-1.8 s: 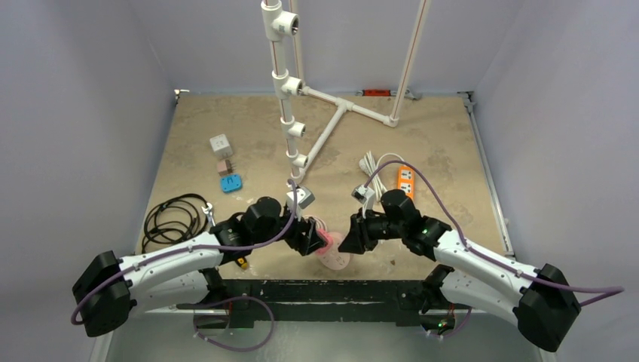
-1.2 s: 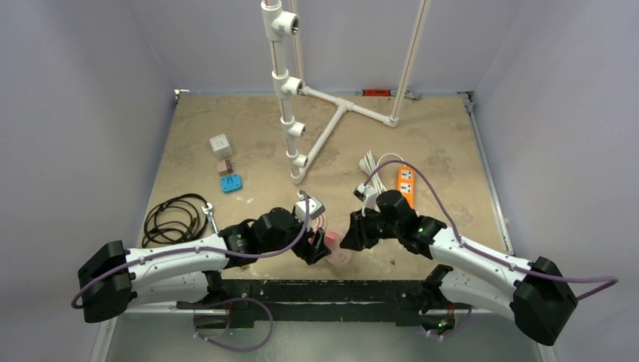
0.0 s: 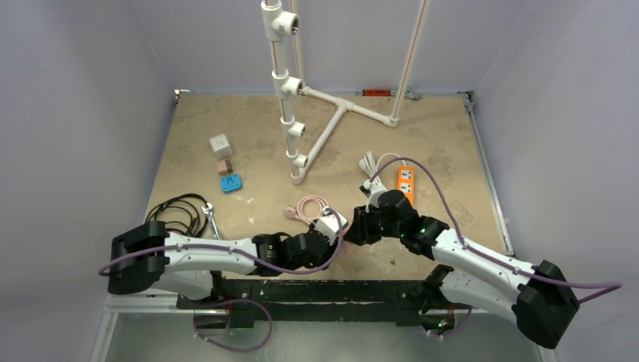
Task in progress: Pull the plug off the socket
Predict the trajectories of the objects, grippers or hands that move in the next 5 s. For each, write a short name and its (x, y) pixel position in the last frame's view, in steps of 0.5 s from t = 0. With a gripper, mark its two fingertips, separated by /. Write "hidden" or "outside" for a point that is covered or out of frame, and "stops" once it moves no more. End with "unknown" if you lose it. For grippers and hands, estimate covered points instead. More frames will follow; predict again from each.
robot's left gripper: (328, 243)/(337, 252) (327, 238)/(333, 242) (328, 240)/(332, 243) (322, 237)/(325, 239) (322, 235)/(326, 237) (323, 236)/(327, 238) (324, 235)/(327, 237) (324, 231)/(328, 233) (325, 231)/(328, 234) (327, 233)/(330, 235) (324, 227)/(328, 229)

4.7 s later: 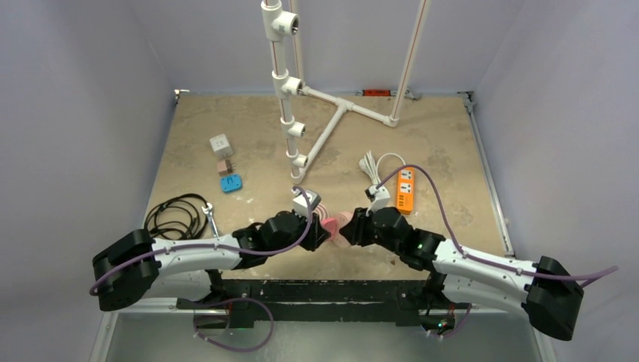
pink plug adapter: (327, 227) (327, 225) (326, 224) (326, 224) (318, 222) (310, 217) (290, 201) (262, 176) (243, 165) (243, 172) (252, 173)
round pink socket with cord: (341, 229) (341, 227) (341, 226) (341, 226) (343, 225) (348, 224) (365, 212) (391, 180) (401, 167) (401, 171) (399, 178)
robot's left gripper: (326, 231)/(330, 233) (325, 226)/(328, 228) (325, 228)/(328, 230) (325, 228)/(328, 230) (314, 224)/(318, 226) (313, 224)/(316, 225) (287, 202)/(291, 203) (266, 171)/(270, 171) (243, 172)/(246, 171) (239, 176)/(243, 175) (229, 177)/(245, 173)
robot's right gripper: (342, 229)/(349, 227) (343, 226)/(350, 224) (342, 226)/(349, 225) (341, 226)/(348, 225) (345, 225)/(353, 224) (346, 224)/(354, 224) (362, 212)/(371, 212) (392, 171)/(402, 173) (397, 165)/(406, 168) (400, 166)/(408, 169) (396, 174)/(416, 182)

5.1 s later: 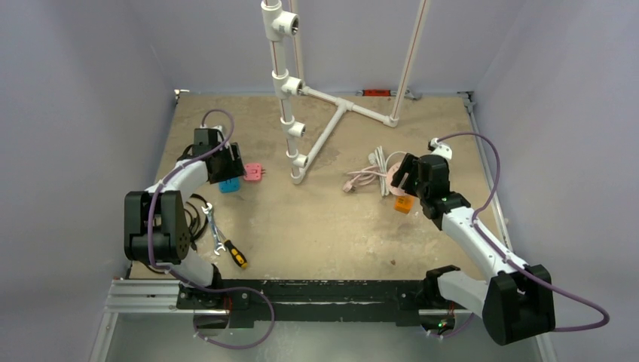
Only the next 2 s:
round pink socket with cord: (398, 180) (391, 211) (387, 230) stops
robot's left gripper: (228, 178)/(245, 173) (216, 165)/(240, 159) (216, 152)/(247, 150) (189, 146)/(225, 142) (186, 148)/(222, 143)
robot's right gripper: (395, 175)/(416, 182) (395, 173)/(421, 183) (402, 167)/(430, 177) (422, 150)/(454, 155) (426, 152)/(458, 156)

